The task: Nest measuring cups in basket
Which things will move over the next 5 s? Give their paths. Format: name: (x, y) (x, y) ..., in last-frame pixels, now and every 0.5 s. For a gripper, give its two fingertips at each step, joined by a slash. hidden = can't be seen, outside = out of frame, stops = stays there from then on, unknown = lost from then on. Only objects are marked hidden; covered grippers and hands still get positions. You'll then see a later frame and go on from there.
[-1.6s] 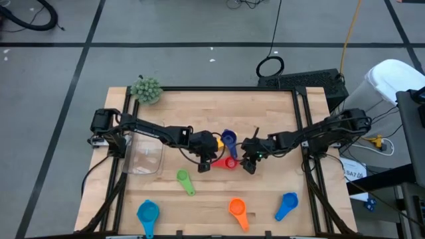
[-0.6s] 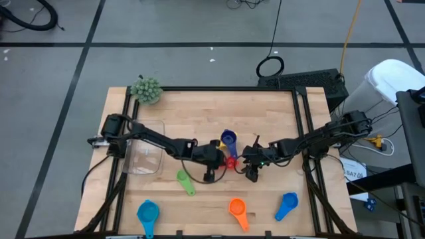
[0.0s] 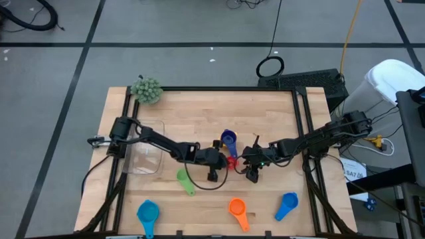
red measuring cup: (224, 163) (225, 168) (225, 173) stops
bright blue measuring cup: (287, 206) (287, 206) (287, 206) (287, 206) (287, 206) (287, 206) (287, 206) (286, 204) (264, 202) (253, 205) (244, 211)
robot's left gripper: (229, 162)/(229, 163) (231, 172)/(231, 173) (234, 172)/(234, 173) (235, 160)/(235, 161) (226, 145)/(226, 146) (221, 144)/(221, 145) (215, 143)/(215, 144) (213, 144)/(213, 145) (209, 139)/(209, 140) (199, 132)/(199, 133) (198, 126)/(199, 127)
robot's right gripper: (241, 171)/(242, 164) (241, 172)/(243, 165) (242, 172)/(244, 165) (269, 181)/(270, 173) (286, 197)/(286, 188) (288, 200)/(288, 191) (288, 199)/(288, 190) (289, 192)/(289, 191) (262, 185)/(262, 185) (247, 189)/(247, 189) (232, 197)/(232, 197)

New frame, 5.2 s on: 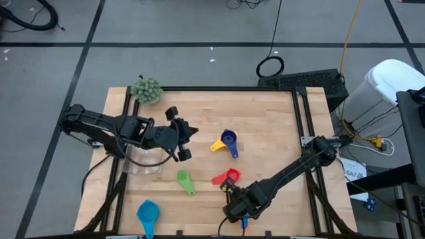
large teal measuring cup: (148, 218) (148, 218) (148, 218) (148, 218) (148, 218) (148, 218) (148, 218) (148, 218) (150, 218) (152, 217) (163, 211)
robot's left gripper: (198, 128)/(199, 129) (198, 129)/(199, 130) (198, 131)/(199, 132) (198, 131)/(198, 132) (198, 132)/(198, 133) (182, 150)/(182, 151) (149, 177)/(149, 178) (149, 210)/(149, 211) (155, 200)/(150, 214) (156, 199)/(151, 211) (167, 198)/(167, 198)
robot's right gripper: (234, 197)/(234, 197) (231, 201)/(231, 201) (232, 203)/(232, 202) (234, 206)/(229, 200) (241, 195)/(235, 188) (228, 190)/(225, 181) (241, 165)/(240, 157) (251, 154)/(252, 146) stops

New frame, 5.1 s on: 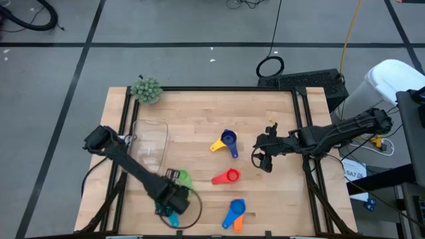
large teal measuring cup: (168, 208) (196, 164) (198, 162) (199, 159) stops
robot's left gripper: (172, 192)/(172, 192) (197, 149)/(197, 149) (200, 148)/(200, 148) (204, 142)/(203, 148) (208, 129)/(206, 141) (207, 117)/(208, 130) (207, 104)/(210, 117) (218, 93)/(221, 106) (217, 90)/(220, 105) (216, 91)/(218, 105) (214, 94)/(215, 108)
robot's right gripper: (251, 155)/(253, 147) (252, 159)/(254, 152) (253, 162)/(254, 154) (253, 162)/(254, 154) (250, 156)/(251, 149) (243, 138)/(246, 133) (235, 132)/(237, 125) (231, 136)/(232, 130) (229, 139)/(230, 132) stops

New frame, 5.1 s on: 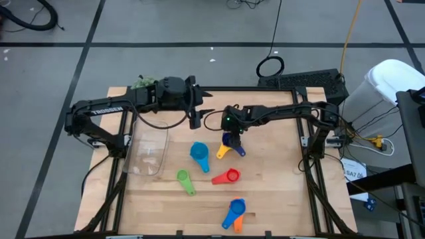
navy measuring cup: (233, 143) (238, 145) (224, 140) (211, 147) (209, 149) (208, 150) stops
yellow measuring cup: (226, 145) (233, 149) (218, 145) (204, 154) (203, 155) (202, 156) stops
robot's left gripper: (212, 96)/(214, 109) (203, 97)/(205, 111) (184, 91)/(188, 104) (174, 94)/(178, 107) (170, 99)/(174, 112) (170, 99)/(174, 113) (170, 99)/(174, 113) (170, 103)/(174, 116) (170, 126)/(174, 137) (178, 138)/(182, 148) (181, 146)/(181, 146)
robot's right gripper: (226, 138)/(227, 131) (232, 137)/(232, 136) (214, 130)/(214, 129) (200, 140)/(199, 138) (198, 142)/(197, 141) (197, 143)/(197, 141) (198, 146)/(197, 141) (202, 137)/(202, 128) (218, 141)/(218, 134) (219, 146)/(219, 141) (219, 144)/(219, 144)

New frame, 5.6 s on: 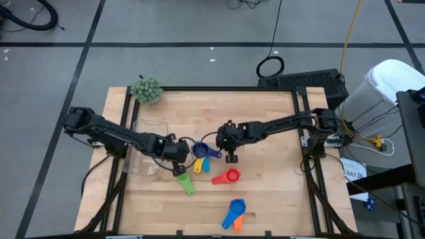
large teal measuring cup: (201, 156) (200, 157) (199, 157) (199, 157) (199, 157) (199, 157) (199, 157) (199, 157) (209, 153) (218, 149) (228, 145)
navy measuring cup: (206, 151) (204, 153) (203, 155) (203, 156) (203, 156) (203, 156) (203, 156) (203, 156) (213, 152) (222, 148) (232, 144)
yellow measuring cup: (200, 157) (198, 156) (196, 155) (196, 156) (196, 156) (196, 156) (196, 156) (196, 156) (206, 152) (215, 148) (225, 145)
robot's left gripper: (185, 157)/(185, 157) (188, 160)/(188, 160) (190, 158)/(190, 158) (186, 150)/(186, 151) (179, 149)/(180, 151) (181, 148)/(182, 150) (183, 133)/(183, 135) (176, 124)/(177, 126) stops
robot's right gripper: (221, 146)/(221, 146) (216, 154)/(216, 154) (212, 162)/(212, 162) (213, 158)/(213, 158) (209, 152)/(209, 152) (198, 149)/(198, 149) (198, 152)/(198, 152) (197, 153)/(197, 153) (204, 153)/(204, 153) (215, 149)/(215, 149) (225, 141)/(225, 141)

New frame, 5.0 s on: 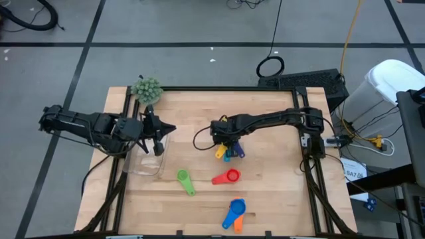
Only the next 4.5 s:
robot's left gripper: (176, 126)/(176, 128) (178, 128)/(178, 130) (195, 141)/(195, 142) (204, 143)/(204, 144) (212, 148)/(213, 150) (220, 148)/(220, 149) (220, 148)/(220, 149) (220, 146)/(220, 147) (217, 146)/(217, 148) (212, 139)/(212, 140)
robot's right gripper: (225, 141)/(225, 141) (228, 130)/(228, 130) (244, 138)/(244, 138) (244, 146)/(244, 146) (243, 150)/(243, 150) (237, 152)/(237, 152) (231, 151)/(231, 151) (226, 152)/(226, 152) (229, 144)/(229, 144) (238, 162)/(238, 161)

